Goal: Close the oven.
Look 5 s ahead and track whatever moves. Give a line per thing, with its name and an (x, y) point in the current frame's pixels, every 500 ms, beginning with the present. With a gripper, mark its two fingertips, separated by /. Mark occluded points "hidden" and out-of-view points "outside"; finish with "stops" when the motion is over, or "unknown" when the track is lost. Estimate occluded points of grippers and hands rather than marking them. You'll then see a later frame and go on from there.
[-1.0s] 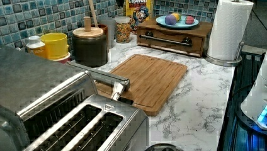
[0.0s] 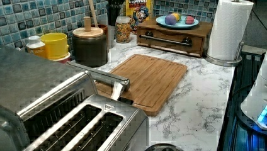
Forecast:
toaster oven door with handle: (94, 80) (94, 80) (94, 80) (94, 80) (94, 80) (94, 80) (94, 80) (94, 80) (93, 79) (88, 74) (83, 69)
black robot gripper: (113, 26)/(110, 25) (107, 40)/(105, 38) (115, 52)/(113, 50) (114, 65)/(112, 63) (103, 75)/(101, 73) (101, 78)/(98, 77) (99, 80)/(97, 78) (98, 81)/(95, 80) (97, 80)/(94, 78) (91, 73)/(88, 71) (85, 66)/(82, 64)

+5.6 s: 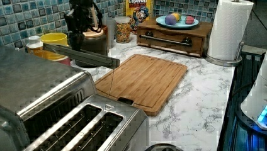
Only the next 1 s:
toaster oven door with handle: (77, 64) (62, 63) (53, 62)
black robot gripper: (78, 57)/(75, 55) (59, 61)/(56, 59) (48, 63)/(44, 60)

